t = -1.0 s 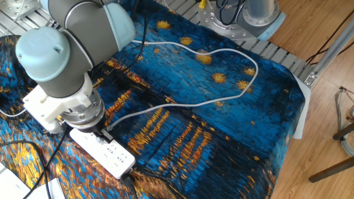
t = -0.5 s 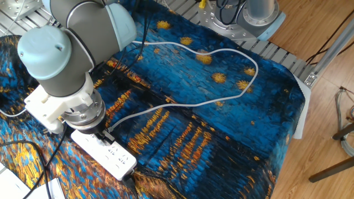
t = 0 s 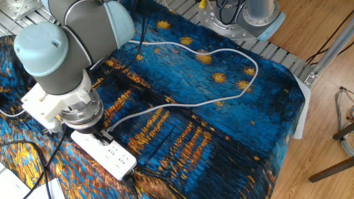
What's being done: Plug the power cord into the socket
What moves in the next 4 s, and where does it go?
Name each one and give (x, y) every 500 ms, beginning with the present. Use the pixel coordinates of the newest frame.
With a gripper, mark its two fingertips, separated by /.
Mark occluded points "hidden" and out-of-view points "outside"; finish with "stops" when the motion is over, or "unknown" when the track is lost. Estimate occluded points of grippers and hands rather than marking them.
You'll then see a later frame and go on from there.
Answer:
gripper: (107, 142)/(97, 135) (101, 142)/(92, 135) (102, 142)/(95, 136) (102, 143)/(97, 139) (104, 144)/(100, 141) (105, 148)/(102, 145) (101, 140)/(92, 134) (92, 133)/(91, 133) (86, 141)/(86, 141)

